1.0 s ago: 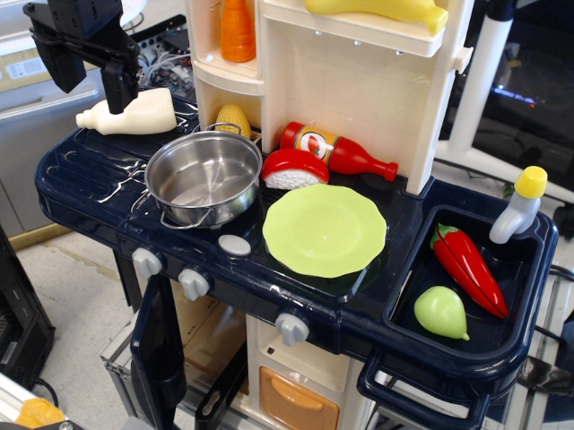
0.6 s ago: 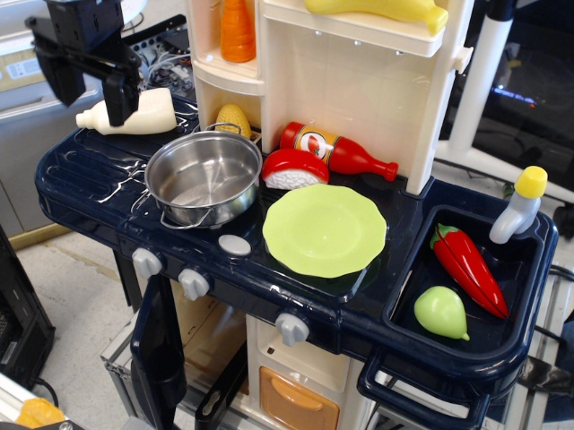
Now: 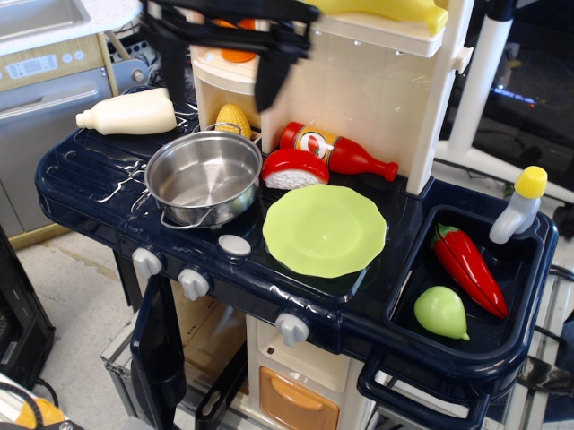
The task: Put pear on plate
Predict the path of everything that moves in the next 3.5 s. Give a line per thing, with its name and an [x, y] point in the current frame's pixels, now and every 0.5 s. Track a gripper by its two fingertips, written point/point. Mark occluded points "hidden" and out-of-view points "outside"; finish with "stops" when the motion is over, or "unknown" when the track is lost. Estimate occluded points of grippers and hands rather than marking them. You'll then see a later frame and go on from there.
light green toy pear: [441, 313] [441, 313] [441, 313] [441, 313] [441, 313] [441, 301] [445, 254] [354, 201]
black robot gripper: [178, 101]/[260, 111] [352, 212]/[427, 223] [470, 285]/[533, 262] [472, 325]/[528, 296] [447, 328]/[502, 303] [413, 319]/[469, 296] [413, 269]/[472, 247] [327, 222]/[378, 208]

